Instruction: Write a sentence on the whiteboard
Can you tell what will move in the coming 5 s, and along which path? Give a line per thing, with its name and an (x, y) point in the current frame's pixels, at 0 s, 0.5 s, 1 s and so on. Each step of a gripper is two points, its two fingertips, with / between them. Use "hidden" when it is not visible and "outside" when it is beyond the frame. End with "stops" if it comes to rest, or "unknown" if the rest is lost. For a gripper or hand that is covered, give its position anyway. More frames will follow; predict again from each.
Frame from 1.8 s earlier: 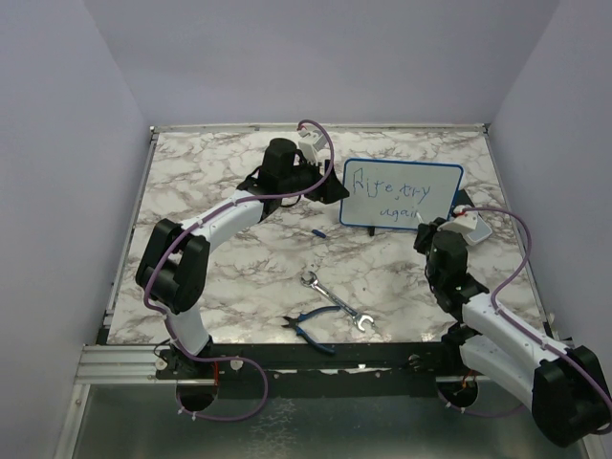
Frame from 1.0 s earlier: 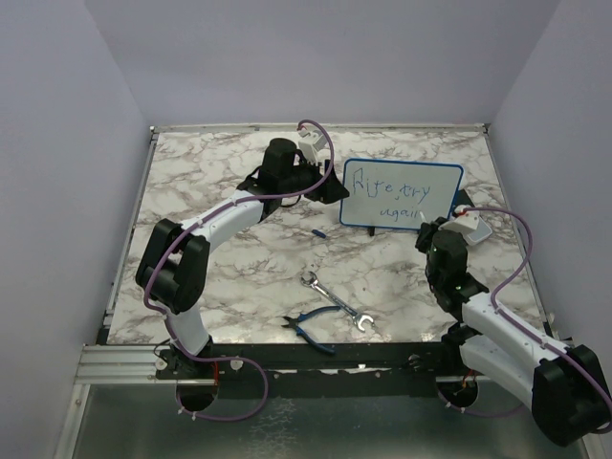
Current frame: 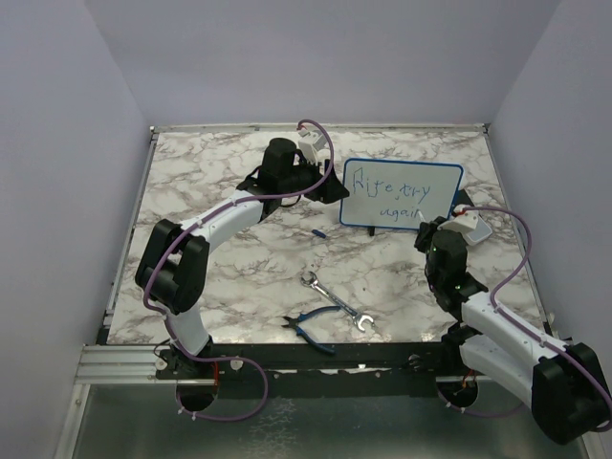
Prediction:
white marker: (424, 221) (424, 223) (425, 225) (426, 225) (428, 225) (429, 224) (424, 220) (417, 216) (408, 222) (397, 229) (397, 230)
robot's left gripper: (335, 187)/(349, 192) (335, 187)/(349, 192) (335, 187)/(349, 192) (335, 187)/(349, 192) (335, 187)/(349, 192) (335, 185)/(349, 191) (335, 185)/(349, 191) (307, 188)/(323, 195) (300, 220)/(314, 227) (316, 231)/(329, 241) (319, 228)/(330, 240)
robot's right gripper: (426, 223)/(427, 224) (426, 224)/(428, 224) (425, 228)/(426, 228) (429, 227)/(430, 227) (430, 226)/(431, 227) (431, 225)/(432, 225) (433, 223)/(434, 224) (422, 217)/(423, 217) (400, 235)/(401, 235) stops

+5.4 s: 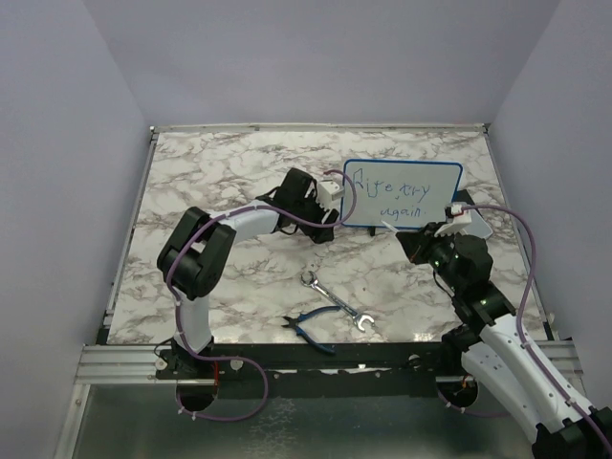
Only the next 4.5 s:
white marker: (397, 230) (397, 230) (397, 230) (397, 229) (395, 232) (383, 236) (368, 248) (364, 265) (363, 273) (363, 273)
robot's left gripper: (322, 225)/(333, 238) (324, 229)/(334, 242) (319, 241)/(330, 254) (312, 243)/(320, 253) (319, 251)/(320, 252) (316, 250)/(316, 251) (315, 262)/(316, 263) (324, 278)/(325, 280) (326, 283)/(326, 285) (326, 286)/(327, 287)
robot's right gripper: (400, 233)/(401, 232) (400, 233)/(401, 233) (401, 232)/(402, 232) (401, 232)/(402, 232) (401, 232)/(402, 232) (387, 239)/(387, 239) (376, 238)/(377, 238) (372, 265)/(372, 265) stops

